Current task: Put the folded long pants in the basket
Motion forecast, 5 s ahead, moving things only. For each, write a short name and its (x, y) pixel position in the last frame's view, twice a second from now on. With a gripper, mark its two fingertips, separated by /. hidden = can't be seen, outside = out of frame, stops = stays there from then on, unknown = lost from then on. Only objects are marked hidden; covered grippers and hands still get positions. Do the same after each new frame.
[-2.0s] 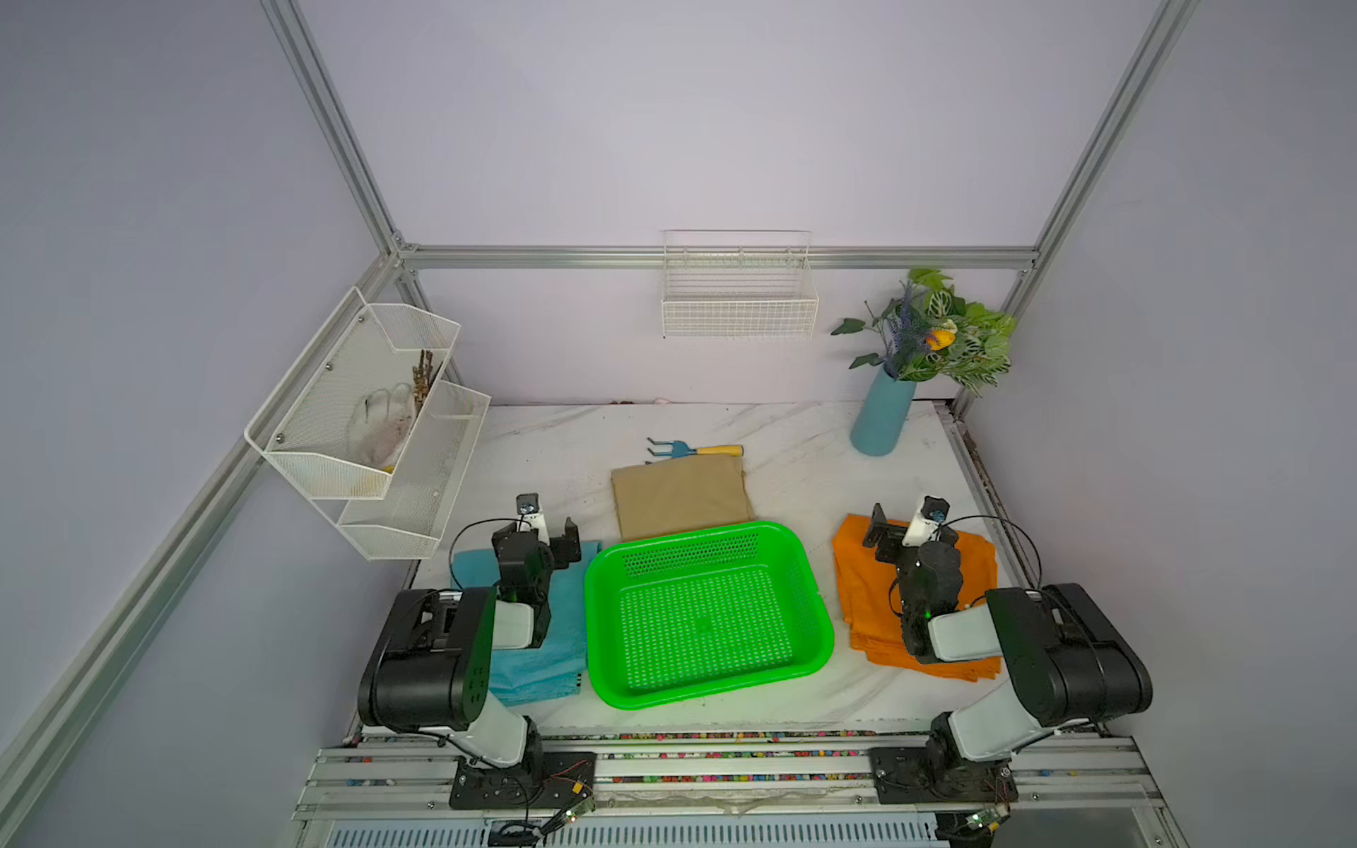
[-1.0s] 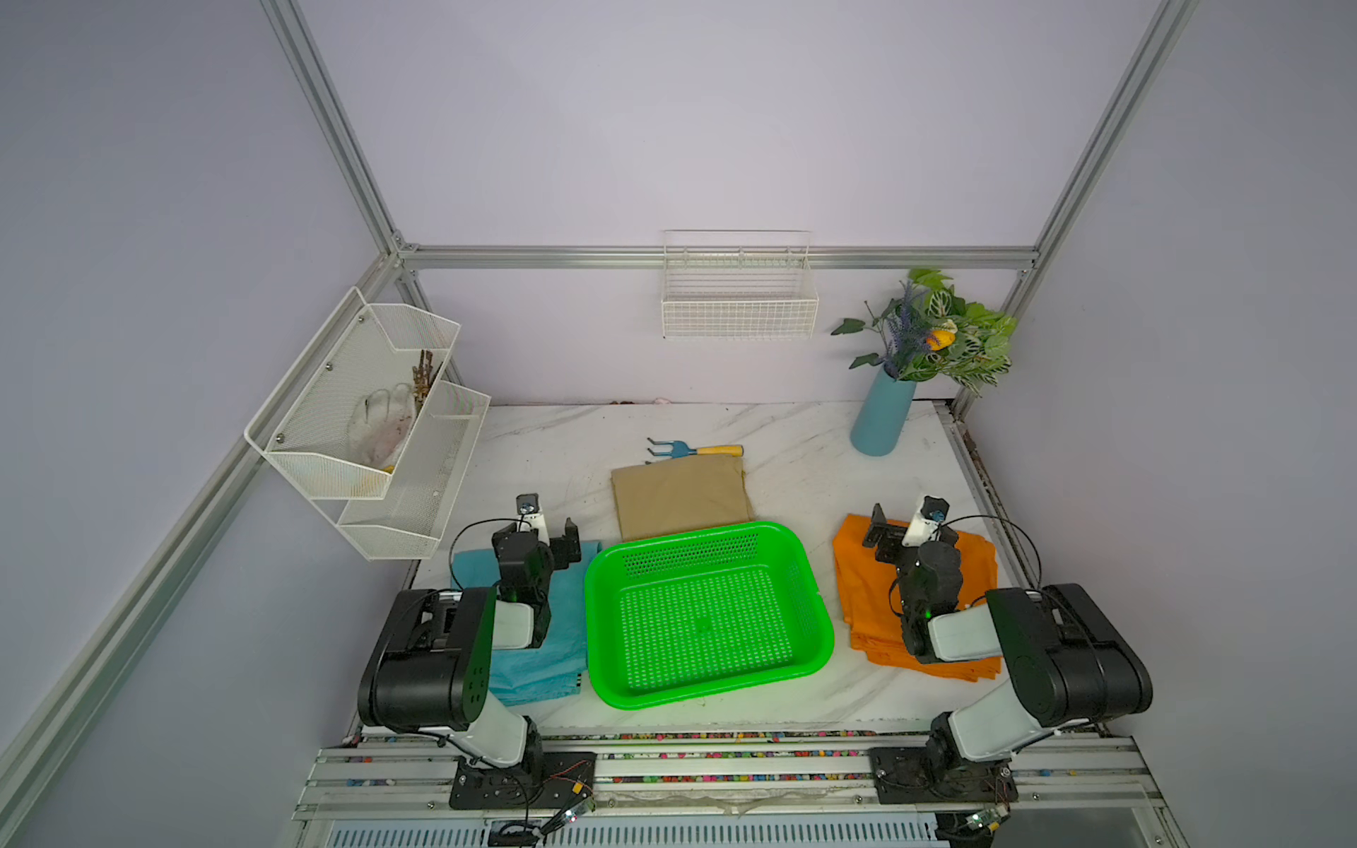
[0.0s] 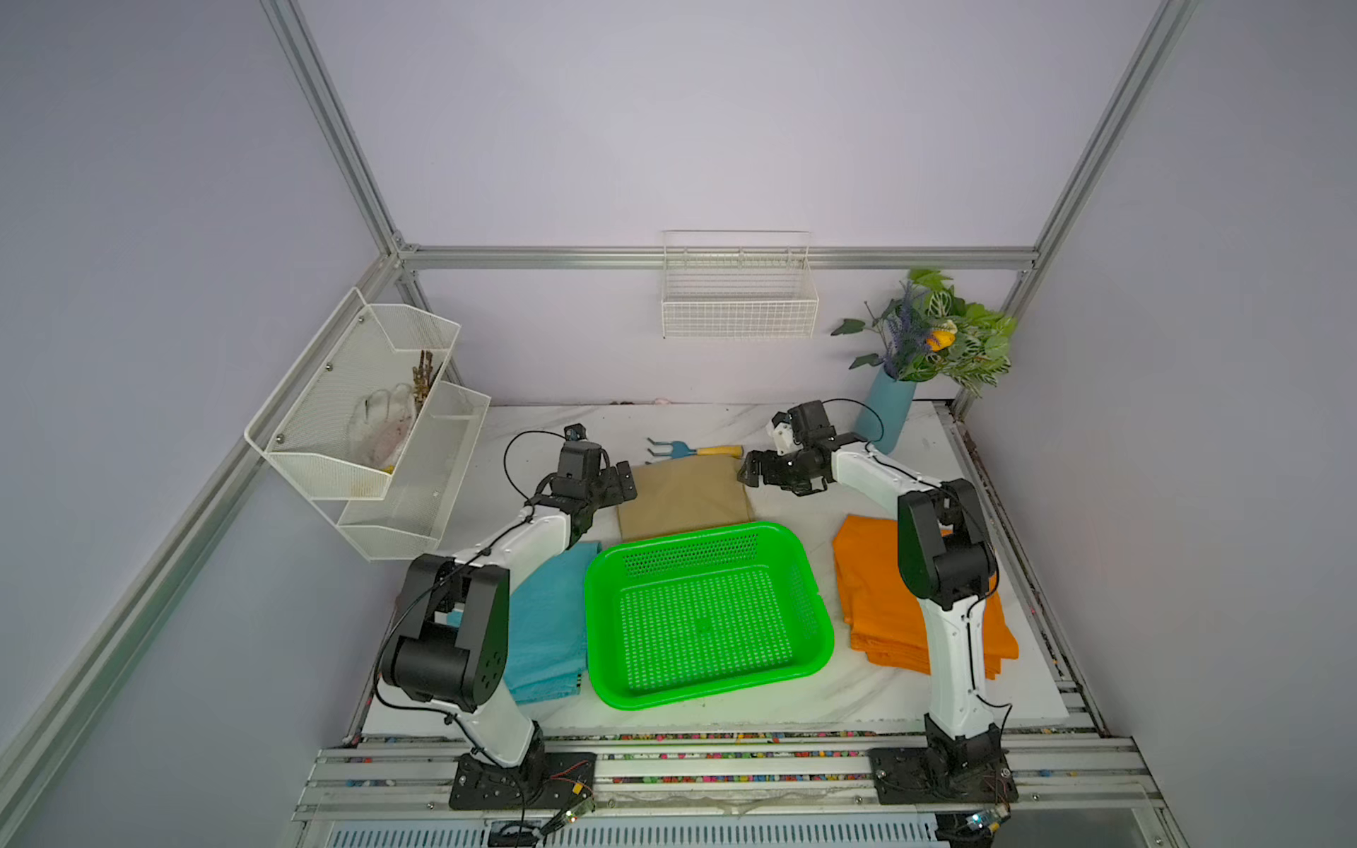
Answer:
tan folded pants: (681, 500) (681, 500) (681, 500) (681, 500) (685, 496) (691, 443) (711, 517) (714, 617) stops
robot's left gripper: (579, 483)/(626, 472) (579, 502)/(625, 487) (585, 499)/(630, 485) (625, 500)/(657, 484) (654, 489)/(658, 486) (652, 423)/(657, 420) (662, 486)/(667, 483) (668, 585)/(674, 583) (658, 595)/(665, 593) (620, 560)/(672, 549) (576, 583)/(628, 572)
robot's right gripper: (739, 475)/(776, 480) (712, 486)/(739, 496) (706, 494)/(710, 495) (710, 494)/(715, 496) (710, 486)/(715, 489) (715, 412)/(720, 415) (740, 470)/(746, 471) (751, 580)/(757, 581) (738, 586)/(745, 586) (741, 539)/(779, 538) (788, 542)/(826, 535)

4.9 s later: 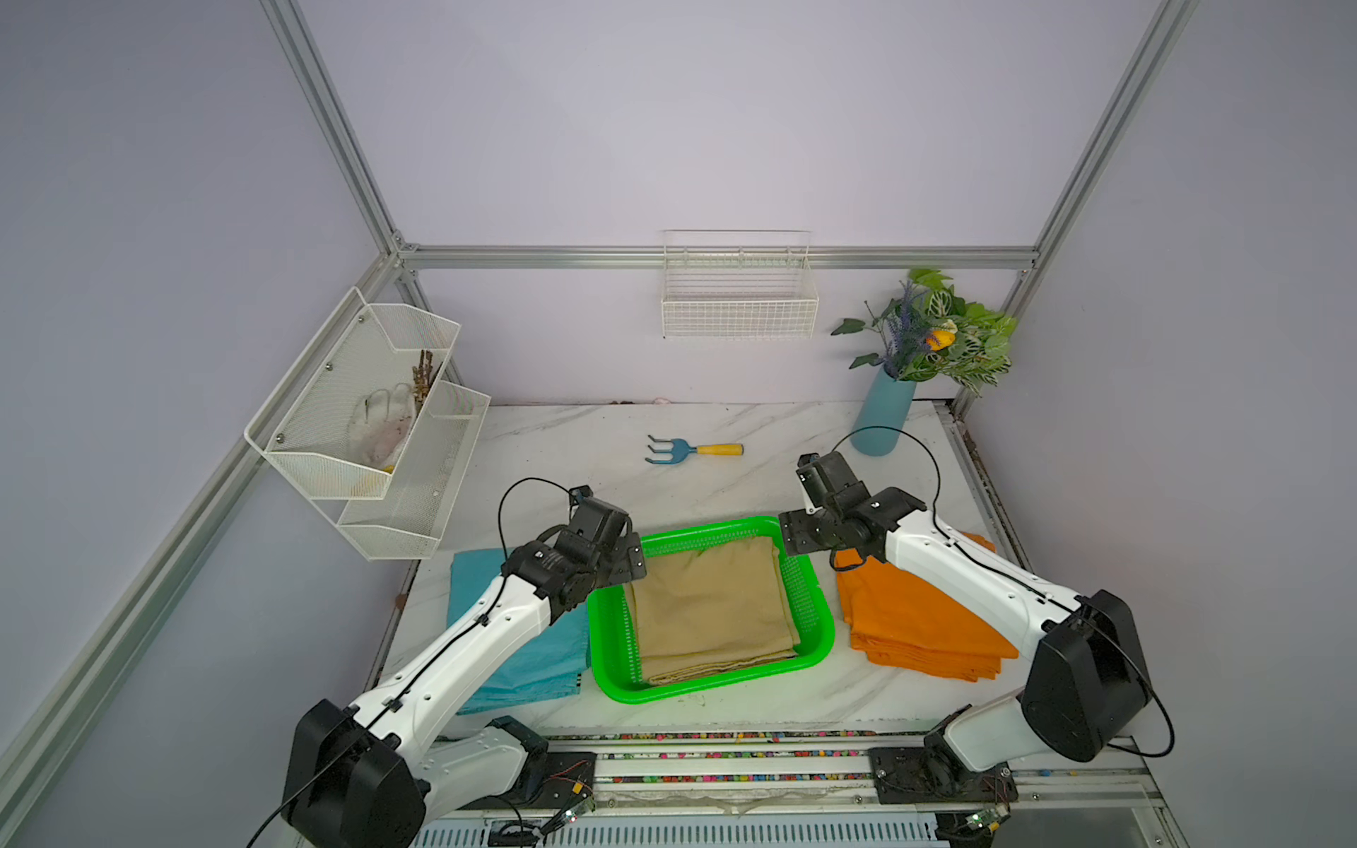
tan folded pants: (710, 608) (714, 601) (703, 537) (696, 491) (695, 482) (695, 483) (695, 489) (702, 495) (698, 497) (684, 493) (659, 473)
green plastic basket: (710, 606) (714, 599) (703, 533) (695, 488) (693, 481) (693, 482) (694, 487) (697, 493) (694, 495) (678, 490) (653, 470)
orange folded pants: (922, 596) (922, 596) (922, 596) (922, 596) (922, 596) (921, 595) (907, 593) (863, 588) stops
robot's left gripper: (580, 564)/(634, 553) (594, 611)/(607, 608) (604, 541)/(609, 540) (601, 483)/(614, 479) (590, 449)/(638, 437) (747, 504)/(791, 501) (768, 532)/(809, 536) (742, 511)/(788, 521) (689, 480)/(739, 485) (668, 499)/(719, 503) (661, 514)/(712, 516)
robot's right gripper: (784, 533)/(824, 526) (791, 567)/(802, 565) (780, 509)/(788, 509) (757, 456)/(774, 457) (790, 442)/(832, 455) (880, 557)/(897, 567) (857, 568)/(866, 574) (809, 562)/(825, 571) (781, 508)/(802, 518) (765, 511)/(773, 515) (728, 469)/(734, 472)

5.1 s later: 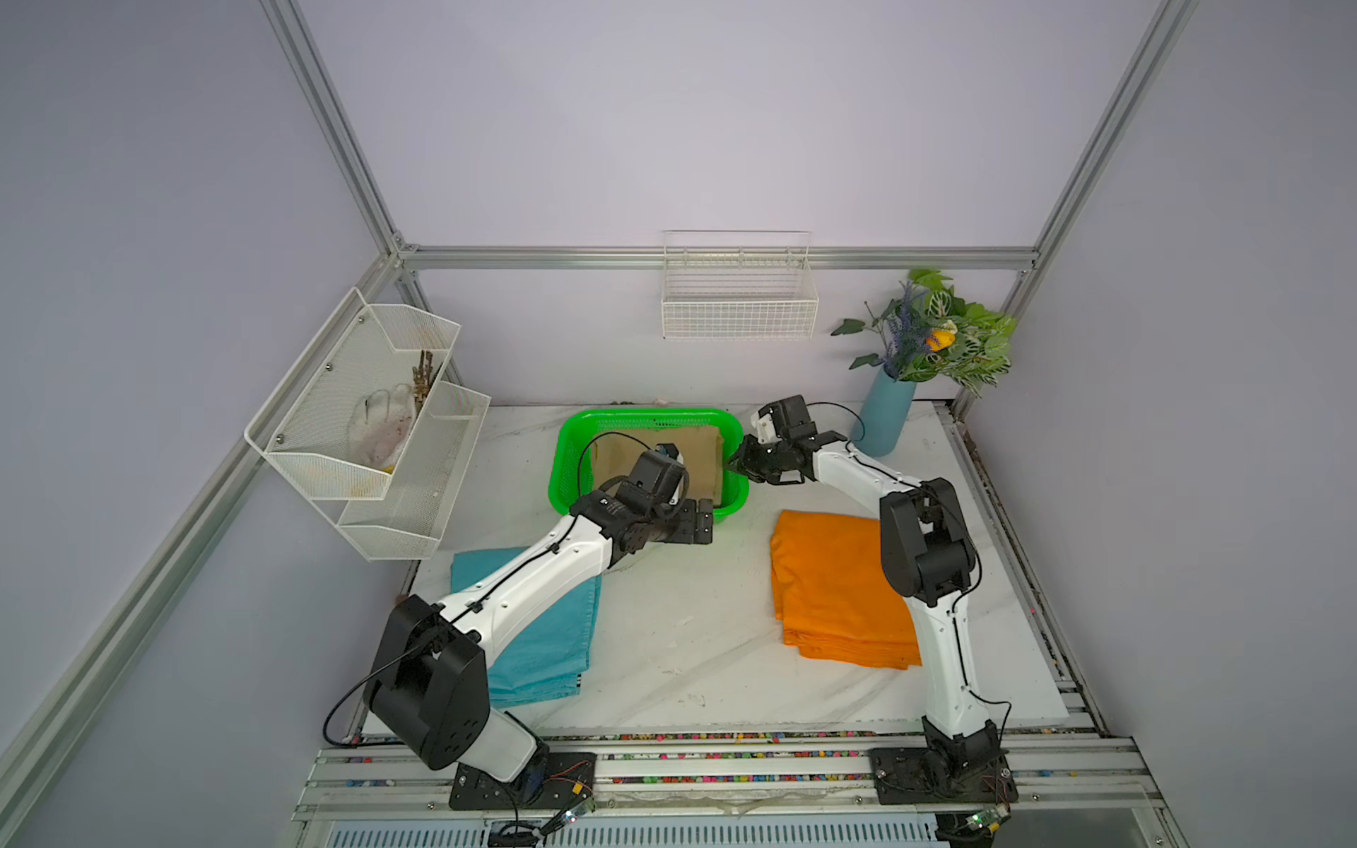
orange folded pants: (855, 587) (855, 587) (855, 587) (848, 586) (829, 583) (805, 583) (803, 583) (799, 585) (805, 550) (768, 484) (679, 430)
robot's left gripper: (660, 517)/(712, 519) (689, 540)/(736, 541) (737, 565)/(780, 562) (742, 558)/(784, 554) (738, 563)/(781, 558) (732, 563)/(775, 560) (748, 564)/(775, 563) (763, 565)/(768, 564) (780, 531)/(786, 531) (737, 458)/(743, 456) (635, 410)/(641, 408)
robot's right gripper: (725, 463)/(730, 467) (753, 441)/(774, 451) (887, 520)/(930, 550) (888, 557)/(926, 592) (844, 560)/(875, 587) (839, 566)/(875, 594) (828, 572)/(852, 588) (833, 582)/(838, 586) (842, 543)/(849, 548) (797, 461)/(803, 465) (698, 410)/(703, 414)

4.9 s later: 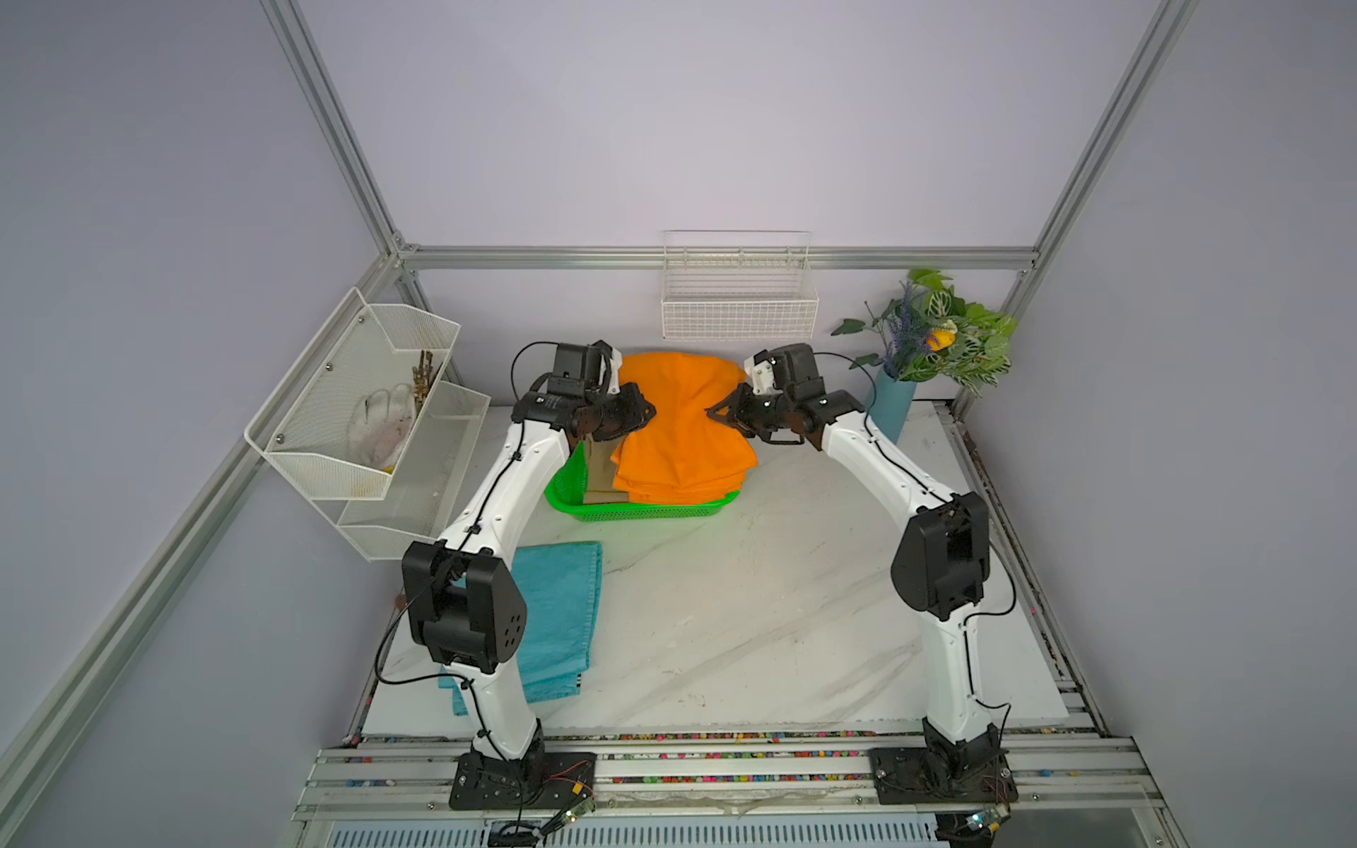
orange folded pants: (683, 428) (664, 439) (653, 445) stops
teal folded pants: (519, 623) (519, 623) (519, 623) (519, 623) (519, 623) (521, 623) (608, 601) (638, 596) stops
robot's left gripper: (650, 413)/(656, 411) (619, 430)/(624, 427) (595, 448)/(625, 434) (553, 422)/(600, 407) (539, 560)/(571, 543) (546, 612)/(574, 593) (644, 578)/(672, 569) (674, 562)/(712, 551) (594, 595)/(632, 574) (573, 624)/(604, 595) (614, 607)/(616, 605)
robot's right gripper: (710, 412)/(716, 416) (686, 429)/(691, 434) (677, 414)/(702, 437) (719, 393)/(754, 409) (705, 486)/(745, 490) (716, 514)/(754, 518) (725, 540)/(764, 544) (722, 559)/(757, 563) (689, 570)/(719, 572) (668, 580)/(697, 579) (678, 588)/(686, 589)

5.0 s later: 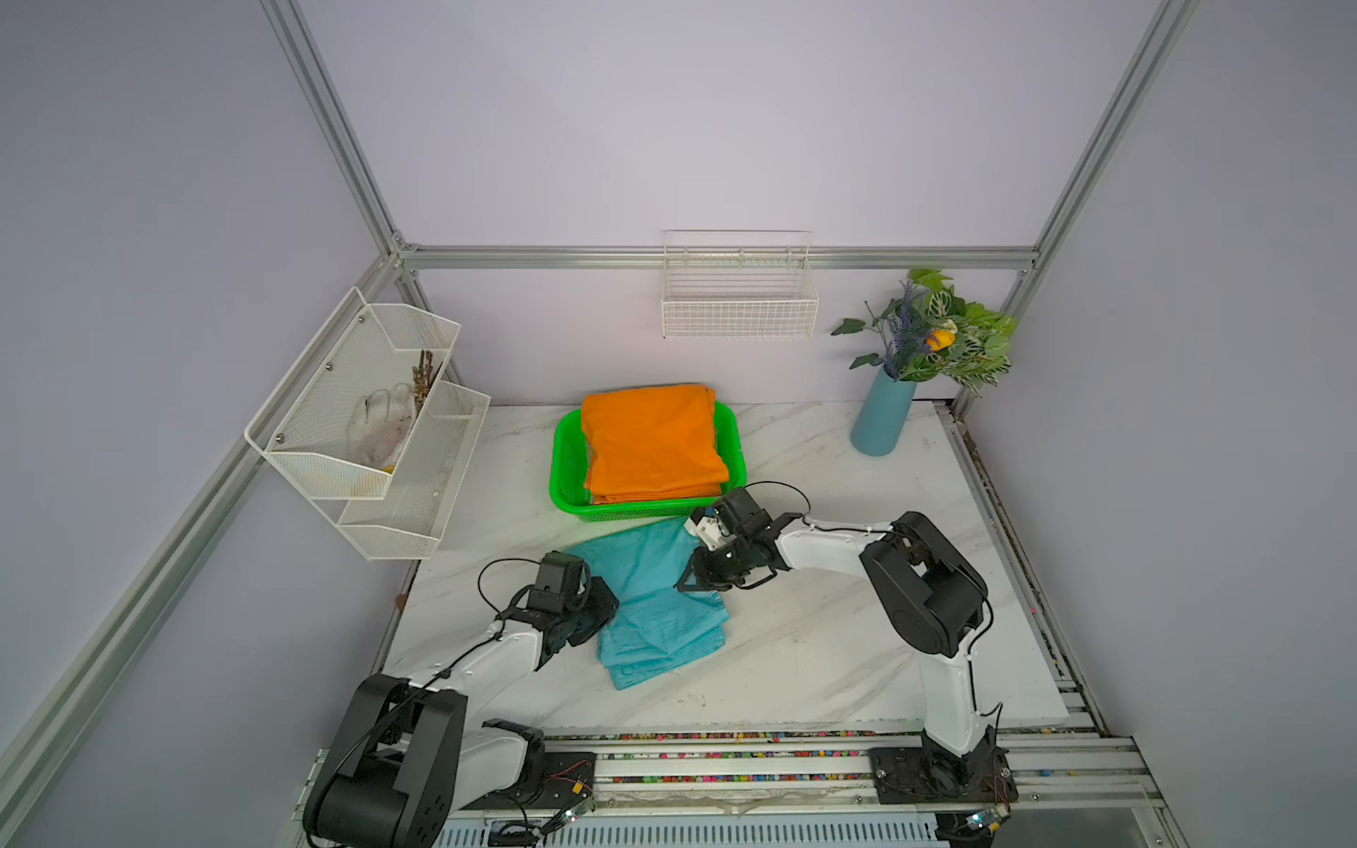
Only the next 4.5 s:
teal folded pants: (649, 598) (672, 584) (687, 549) (668, 447) (655, 437) stops
robot's left gripper: (614, 607)/(616, 605) (646, 592)/(650, 590) (681, 534)/(686, 533) (649, 435)/(653, 434) (627, 425)/(630, 423) (615, 438)/(629, 428) (578, 419)/(618, 402) (546, 510)/(596, 511) (532, 520)/(581, 520) (526, 523)/(576, 522)
robot's right gripper: (678, 588)/(686, 589) (688, 588)/(692, 588) (696, 538)/(701, 538) (677, 442)/(682, 442) (684, 435)/(687, 436) (685, 434)/(699, 441) (731, 404)/(766, 412) (806, 520)/(852, 509) (855, 507)/(906, 507) (865, 509)/(916, 512)

